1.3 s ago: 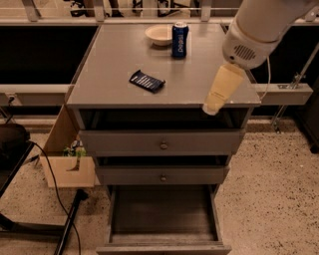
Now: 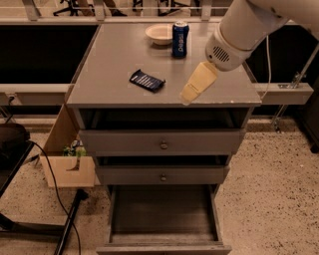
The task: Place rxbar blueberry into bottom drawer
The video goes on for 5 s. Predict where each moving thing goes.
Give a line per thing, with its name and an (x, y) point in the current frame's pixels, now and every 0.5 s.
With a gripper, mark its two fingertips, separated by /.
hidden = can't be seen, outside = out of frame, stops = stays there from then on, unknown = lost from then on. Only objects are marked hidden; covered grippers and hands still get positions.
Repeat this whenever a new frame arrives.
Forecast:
white robot gripper with yellow fingers: (184, 102)/(213, 47) (170, 94)/(203, 44) (162, 91)/(197, 45) (158, 93)/(192, 49) (151, 93)/(183, 53) (144, 93)/(175, 56) (139, 93)/(169, 57) (135, 93)/(165, 58) (134, 93)/(163, 58) (132, 94)/(161, 61) (131, 96)/(159, 63)

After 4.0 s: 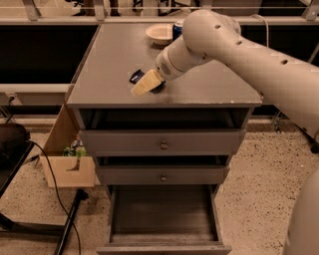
white robot gripper with yellow fingers: (134, 93)/(163, 58) (132, 94)/(161, 61) (131, 96)/(159, 63) (131, 96)/(159, 64) (130, 97)/(157, 65) (130, 97)/(157, 65) (130, 96)/(156, 66) (131, 93)/(154, 69) (136, 88)/(144, 80) stops

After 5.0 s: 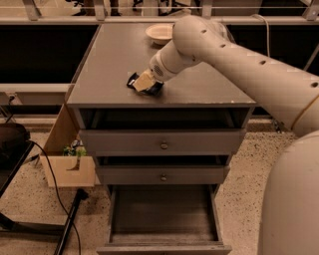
dark blue rxbar blueberry bar: (146, 84) (149, 72) (156, 63) (163, 60) (166, 68) (165, 75) (165, 85) (167, 100) (169, 122) (172, 144) (172, 155)
white robot gripper with yellow fingers: (137, 88)/(144, 81) (140, 75)/(146, 68) (146, 66)/(152, 59) (154, 64)/(160, 56) (157, 73)/(162, 64) (156, 80)/(162, 70) (157, 90)/(162, 79) (158, 105)/(164, 92) (161, 126)/(166, 111) (163, 149)/(168, 132) (163, 160)/(167, 143)

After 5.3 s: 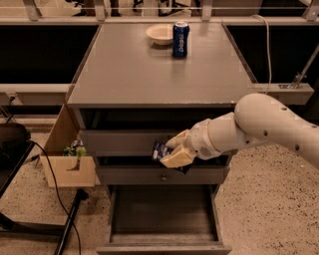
dark blue rxbar blueberry bar: (172, 157) (167, 170) (161, 183) (156, 199) (155, 211) (156, 216) (157, 217) (160, 219) (162, 221) (163, 223) (163, 224)
white robot gripper with yellow fingers: (163, 162)/(167, 144) (158, 175)/(162, 158) (153, 188)/(157, 171) (148, 206)/(151, 188) (147, 217)/(150, 199) (148, 222)/(151, 205) (150, 223)/(153, 207) (153, 225)/(155, 209) (156, 227)/(158, 212) (158, 230)/(159, 215) (158, 230)/(159, 216)

